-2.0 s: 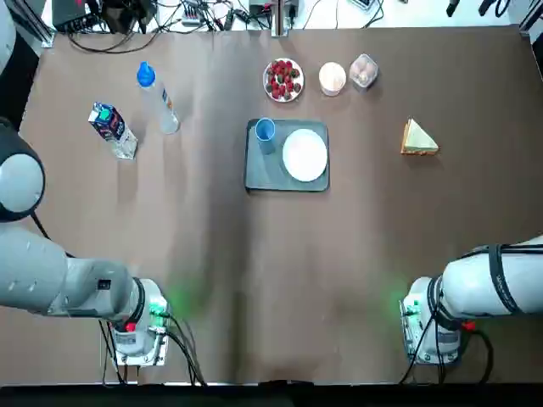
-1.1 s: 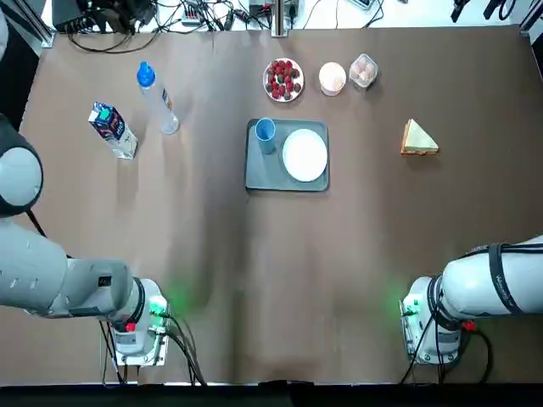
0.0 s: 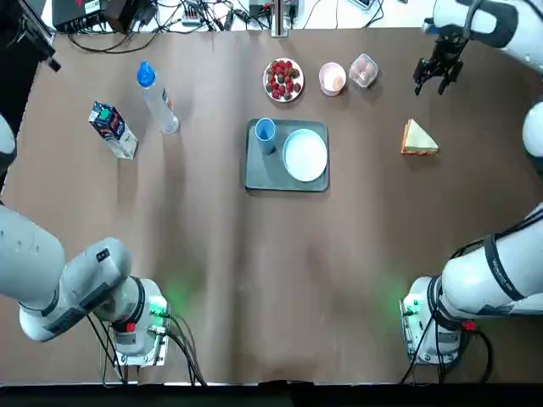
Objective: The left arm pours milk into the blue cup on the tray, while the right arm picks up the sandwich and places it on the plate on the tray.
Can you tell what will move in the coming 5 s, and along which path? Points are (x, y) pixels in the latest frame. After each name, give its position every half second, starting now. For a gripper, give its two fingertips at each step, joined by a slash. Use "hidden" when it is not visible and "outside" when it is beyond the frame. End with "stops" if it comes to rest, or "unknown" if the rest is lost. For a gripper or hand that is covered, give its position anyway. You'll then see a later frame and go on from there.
triangular sandwich: (418, 140) (418, 143) (417, 146) (417, 149) (415, 140) (384, 129) (337, 134) (311, 145) (306, 149) stops
left gripper: (59, 69)/(53, 44) (65, 86)/(63, 63) (72, 103)/(72, 82) (79, 115)/(81, 95) (88, 120)/(89, 95) (98, 136)/(100, 109) (101, 146)/(104, 116) (102, 149)/(106, 118) (107, 149)/(110, 120) (114, 147)/(117, 122) (120, 145)/(123, 123)
right gripper: (417, 94)/(440, 93) (413, 109)/(433, 108) (409, 124)/(426, 124) (407, 136)/(420, 136) (408, 126)/(415, 126) (378, 112)/(385, 113) (333, 116)/(340, 117) (309, 130)/(316, 130) (307, 127)/(315, 128) (318, 110)/(328, 112) (329, 93)/(342, 96)

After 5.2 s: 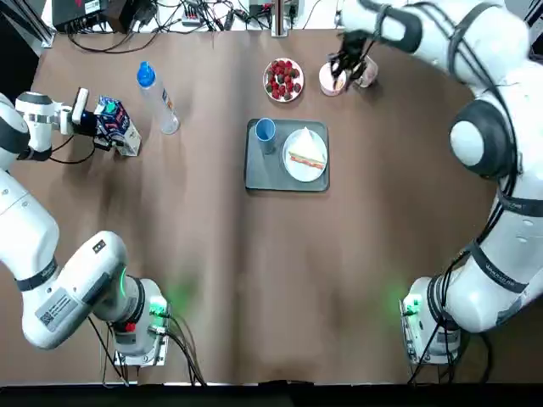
blue and white milk carton: (118, 127) (124, 125) (115, 110) (95, 67) (115, 38) (165, 56) (203, 85) (219, 100) (228, 106) (236, 112) (237, 109)
left gripper: (123, 144)/(126, 124) (128, 141)/(130, 121) (118, 126)/(122, 106) (98, 85)/(105, 65) (110, 50)/(122, 32) (160, 70)/(169, 50) (196, 97)/(204, 75) (214, 112)/(219, 89) (222, 119)/(227, 95) (231, 125)/(235, 101) (232, 122)/(236, 98)
right gripper: (333, 86)/(347, 89) (395, 52)/(410, 52) (434, 22)/(457, 23) (448, 8)/(481, 6) (450, 6)/(483, 4) (453, 6)/(485, 4) (455, 5)/(488, 3) (455, 5)/(488, 3) stops

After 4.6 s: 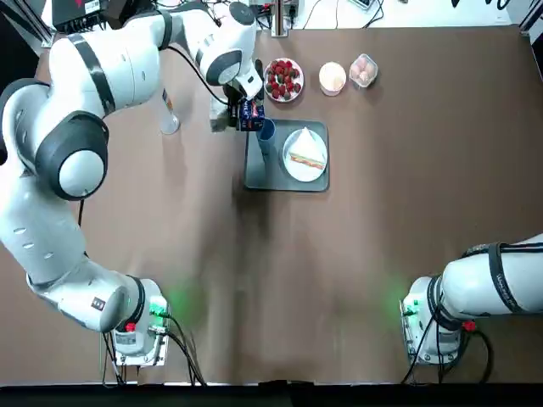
blue and white milk carton: (238, 114) (237, 108) (220, 85) (169, 51) (109, 39) (90, 72) (104, 108) (117, 127) stops
left gripper: (232, 126)/(237, 103) (232, 121)/(236, 97) (216, 98)/(221, 75) (165, 63)/(173, 43) (105, 53)/(115, 35) (87, 89)/(97, 69) (103, 126)/(111, 105) (117, 144)/(123, 122) (119, 149)/(125, 127) (115, 154)/(118, 121) (82, 136)/(87, 109)

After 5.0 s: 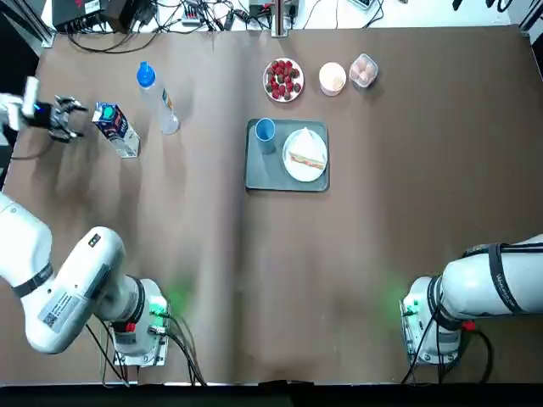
left gripper: (82, 136)/(87, 109) (59, 66)/(65, 39) (109, 48)/(115, 26) (150, 49)/(156, 20) (155, 39)/(161, 14) (158, 30)/(165, 8) (145, 28)/(154, 7) (132, 26)/(143, 7) (125, 27)/(138, 8) (127, 29)/(140, 10) (130, 32)/(142, 12)

